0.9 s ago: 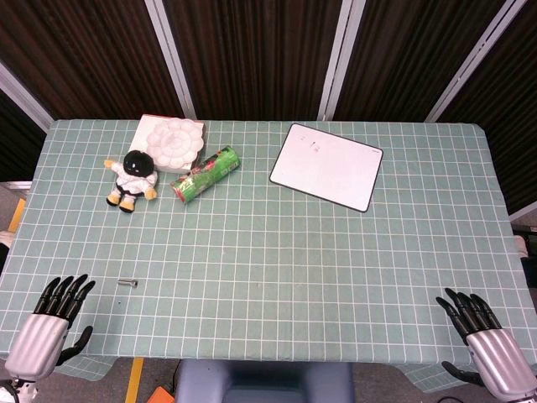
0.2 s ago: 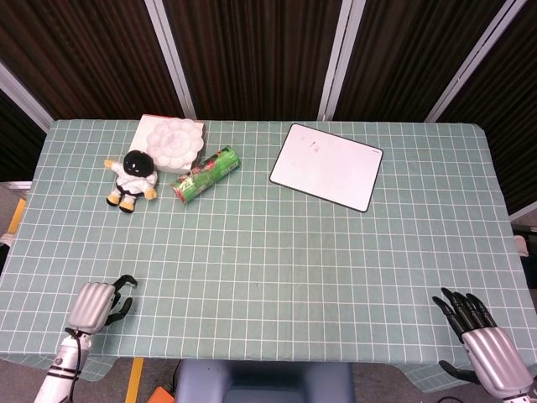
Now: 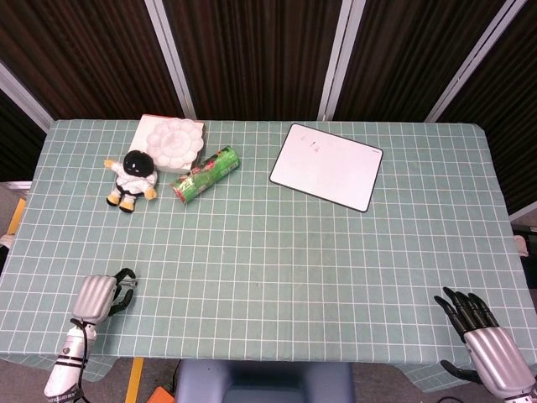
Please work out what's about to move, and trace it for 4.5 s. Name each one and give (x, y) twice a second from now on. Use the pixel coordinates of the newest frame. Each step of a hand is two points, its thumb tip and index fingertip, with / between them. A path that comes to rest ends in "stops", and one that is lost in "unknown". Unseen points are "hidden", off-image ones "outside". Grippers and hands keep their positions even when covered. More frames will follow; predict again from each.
small metal bolt: (128, 283) (128, 283) (128, 283) (128, 281) (129, 280) (131, 283) (136, 288) (139, 290) stops
left hand: (131, 290)/(134, 277) (122, 287)/(124, 277) (122, 286)/(124, 280) (121, 284)/(122, 278) (123, 282)/(123, 277) (125, 285)/(125, 280) (129, 290)/(131, 284) (135, 293)/(137, 287) (139, 294)/(145, 276) (114, 323)/(119, 280)

